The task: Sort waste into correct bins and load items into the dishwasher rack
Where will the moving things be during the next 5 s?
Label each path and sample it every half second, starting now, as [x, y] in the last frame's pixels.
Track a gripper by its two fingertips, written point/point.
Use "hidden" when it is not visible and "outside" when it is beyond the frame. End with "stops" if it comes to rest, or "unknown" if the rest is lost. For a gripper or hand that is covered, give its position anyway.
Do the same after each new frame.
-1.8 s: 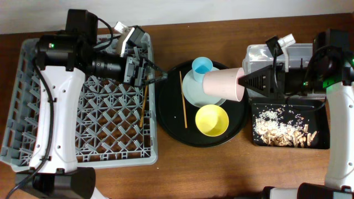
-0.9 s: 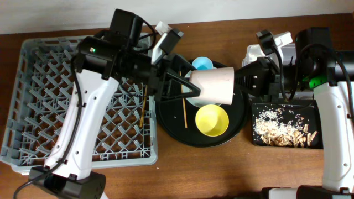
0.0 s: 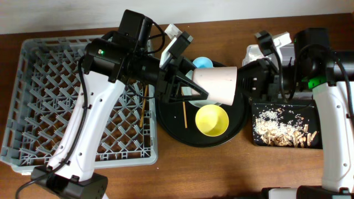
pink cup: [215, 85] [204, 75] [163, 62] [132, 65] [112, 80] [107, 84] [109, 87] [107, 88] stops
robot's left gripper: [210, 83]/[207, 95] [203, 78]/[200, 88] [158, 61]/[166, 65] [93, 71]/[112, 67] [98, 83]/[116, 80] [96, 88]/[113, 85] [102, 94]/[117, 90] [93, 90]/[119, 84] [95, 89]/[114, 85] [89, 87]/[109, 82] [96, 92]/[109, 89]
robot's right gripper: [224, 82]/[223, 79] [227, 87]/[223, 74] [236, 83]/[239, 73] [241, 92]/[259, 86] [247, 95]/[269, 89] stops

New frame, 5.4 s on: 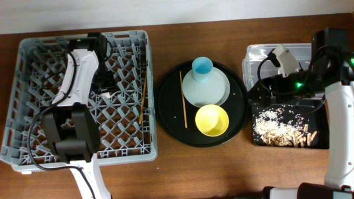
pink cup: [105, 86] [105, 86] [105, 86] [105, 86] [105, 86] [105, 86] [104, 86] [101, 87] [96, 88] [91, 89] [90, 90]
grey dishwasher rack: [80, 100] [80, 100] [80, 100] [80, 100] [80, 100] [80, 100] [80, 100] [77, 101] [73, 103] [70, 104] [69, 105]
wooden chopstick: [143, 98] [143, 98] [143, 98] [143, 98] [143, 98] [143, 98] [143, 98] [140, 100] [136, 100] [131, 102] [130, 103]
robot's left gripper: [92, 98]/[109, 95] [92, 94]/[109, 89] [107, 104]/[113, 103] [103, 104]/[112, 102] [148, 88]/[158, 88] [145, 91]/[155, 91] [149, 96]/[150, 96] [145, 100]/[147, 100] [139, 100]/[140, 100] [135, 102]/[136, 102] [135, 103]/[136, 103]

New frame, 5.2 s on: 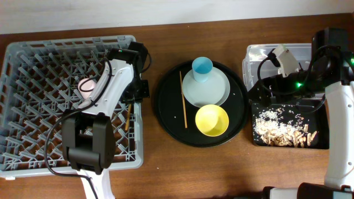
wooden chopstick: [130, 104] [132, 106] [132, 109] stops
robot's left gripper: [135, 104]/[136, 104] [137, 106]/[139, 106] [137, 109]/[138, 109] [131, 112]/[141, 110] [124, 89]/[138, 86] [93, 76]/[122, 69] [63, 62]/[92, 49] [61, 67]/[89, 53] stops
robot's right gripper: [249, 95]/[271, 89] [249, 95]/[271, 89] [249, 95]/[271, 89] [249, 95]/[271, 89] [249, 95]/[271, 89] [249, 93]/[271, 86] [223, 93]/[243, 85] [153, 121]/[156, 118] [168, 113]/[180, 108] [166, 126]/[173, 124] [163, 129]/[169, 127]

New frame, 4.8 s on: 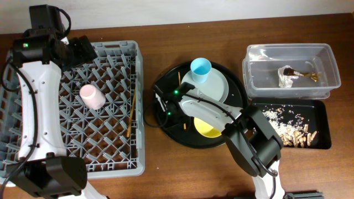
wooden chopstick: [182, 101] [178, 103] [175, 106] [171, 109] stops
round black tray: [200, 104] [197, 107] [194, 110] [191, 113] stops
pale grey plate: [205, 88] [201, 91] [198, 94] [194, 97] stops
blue cup: [201, 70] [197, 73] [193, 76] [190, 78] stops
yellow bowl: [210, 122] [207, 125] [203, 128] [199, 131] stops
clear plastic bin: [291, 71] [291, 71] [291, 71] [291, 71] [291, 71] [286, 73] [280, 73] stops
robot's right gripper: [164, 128]/[171, 125] [153, 137]/[160, 134] [180, 95]/[196, 92] [273, 68]/[273, 68] [260, 80]/[260, 80] [247, 88]/[247, 88] [240, 90]/[240, 90] [271, 66]/[272, 66] [274, 113]/[280, 115] [249, 117]/[264, 120] [245, 123]/[253, 123]

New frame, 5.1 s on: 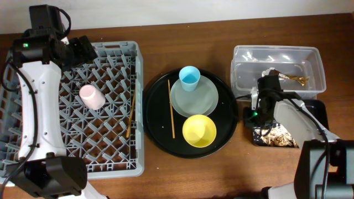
black rectangular tray with food scraps: [290, 123] [287, 123] [283, 123] [279, 122] stops
robot's left gripper: [61, 67]/[89, 53] [61, 67]/[89, 53] [61, 67]/[89, 53] [61, 67]/[89, 53] [61, 67]/[89, 53] [61, 67]/[89, 53] [61, 67]/[89, 53] [83, 77]/[101, 67] [156, 100]/[164, 101] [164, 112]/[172, 113] [166, 112]/[173, 113]
robot's right gripper: [246, 125]/[252, 126] [250, 129]/[250, 129] [240, 128]/[241, 127] [236, 129]/[247, 128] [236, 91]/[264, 87] stops

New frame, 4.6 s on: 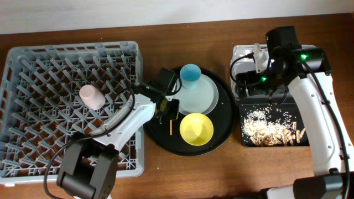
wooden chopstick: [170, 106] [170, 106] [170, 106] [170, 106] [169, 95] [139, 82] [130, 95] [130, 99] stops
robot's left gripper: [165, 112]/[173, 113] [166, 111]/[172, 112] [167, 113]/[174, 113] [167, 117]/[172, 117] [168, 111]/[168, 111] [141, 90]/[141, 90] [127, 103]/[128, 103] [128, 106]/[144, 104] [190, 126]/[200, 131] [199, 131]/[210, 137] [201, 136]/[207, 139]

